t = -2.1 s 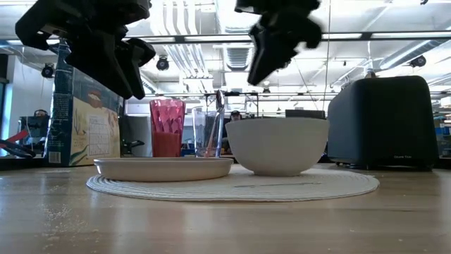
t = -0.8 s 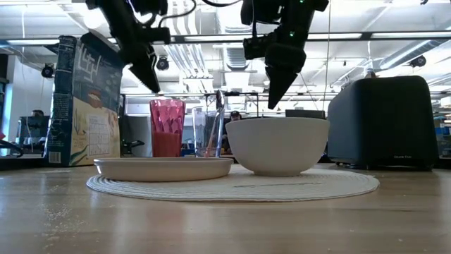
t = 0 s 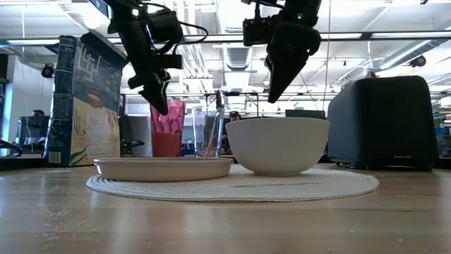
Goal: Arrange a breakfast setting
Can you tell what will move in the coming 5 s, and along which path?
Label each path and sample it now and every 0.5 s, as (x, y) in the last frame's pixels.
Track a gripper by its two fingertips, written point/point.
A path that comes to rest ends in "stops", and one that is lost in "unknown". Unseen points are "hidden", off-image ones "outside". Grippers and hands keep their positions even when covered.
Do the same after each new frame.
pink faceted cup: (167, 131) (167, 129) (180, 111) (193, 105) (196, 115) (198, 122) (199, 126) stops
robot's left gripper: (165, 114)/(164, 115) (165, 115)/(165, 115) (176, 90)/(176, 90) (187, 80)/(187, 80) (189, 98)/(189, 98) (191, 105)/(191, 105) (197, 98)/(195, 97) (192, 80)/(189, 79) (174, 58)/(171, 55) (127, 73)/(123, 70) (127, 101)/(128, 101)
robot's right gripper: (274, 102)/(273, 103) (279, 100)/(277, 101) (300, 100)/(298, 101) (313, 92)/(309, 94) (326, 87)/(321, 89) (328, 84)/(322, 87) (315, 79)/(309, 82) (305, 74)/(300, 78) (294, 69)/(289, 73) (290, 66)/(286, 71) (285, 63)/(281, 68)

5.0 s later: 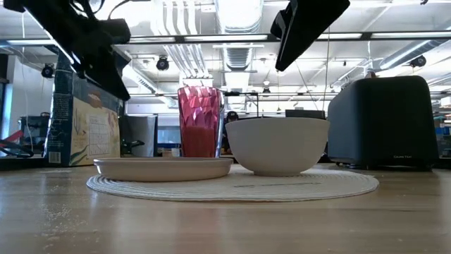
blue cereal box: (87, 102) (87, 102) (87, 102) (87, 102) (87, 102) (87, 102) (84, 102) (86, 102) (88, 102) (92, 102) (97, 98)
robot's left gripper: (127, 101)/(128, 101) (137, 110)/(139, 109) (112, 98)/(122, 95) (72, 94)/(91, 94) (57, 86)/(79, 86) (49, 89)/(72, 92) (49, 92)/(72, 96) (59, 106)/(83, 108) (68, 108)/(90, 110) (81, 107)/(88, 109) (88, 99)/(88, 99)
robot's right gripper: (285, 63)/(281, 68) (281, 61)/(278, 66) (280, 60)/(277, 66) (278, 59)/(275, 64) stops

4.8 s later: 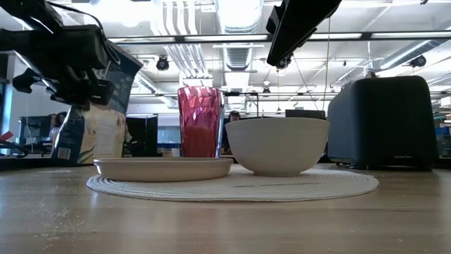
blue cereal box: (97, 102) (99, 90) (107, 70) (105, 62) (108, 44) (112, 26) (108, 5) (102, 5) (95, 11) (97, 14) (100, 12)
robot's left gripper: (86, 107)/(87, 107) (92, 70)/(92, 70) (99, 40)/(99, 40) (97, 31)/(97, 31) (100, 9)/(100, 9) outside outside outside outside outside outside
robot's right gripper: (276, 57)/(273, 63) (276, 57)/(273, 63) (276, 57)/(273, 63) (276, 57)/(273, 63) (275, 57)/(272, 62) (245, 34)/(245, 43) outside outside (320, 34)/(320, 38) (333, 65)/(332, 70) (340, 60)/(337, 67)

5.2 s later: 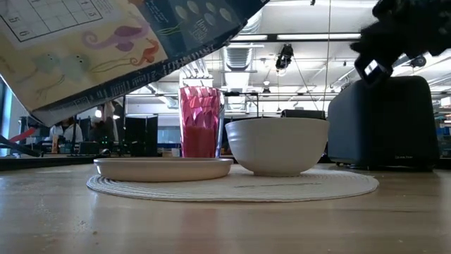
blue cereal box: (101, 11) (103, 10) (105, 14) (108, 19) (121, 21) (147, 21) (157, 26) (151, 32) (134, 39) (140, 9) (155, 1)
robot's right gripper: (361, 35)/(353, 45) (405, 49)/(392, 62) (418, 92)/(406, 104) (411, 95)/(401, 107) stops

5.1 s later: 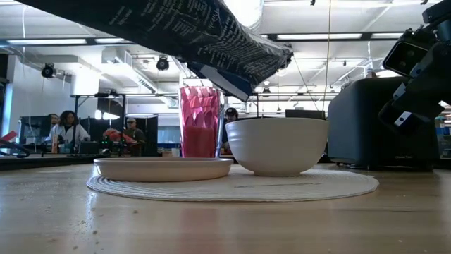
blue cereal box: (159, 0) (180, 0) (186, 1) (192, 3) (198, 5) (200, 10) (201, 9) (201, 6) (206, 3) (185, 10) (182, 15)

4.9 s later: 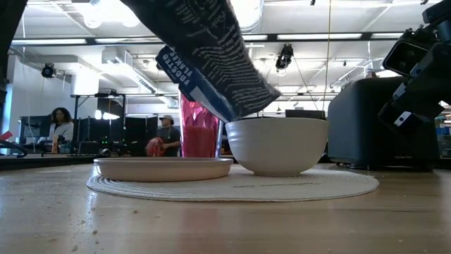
blue cereal box: (179, 16) (195, 15) (212, 15) (223, 14) (215, 13) (208, 13) (201, 14) (200, 17) (200, 19) (206, 20) (209, 20)

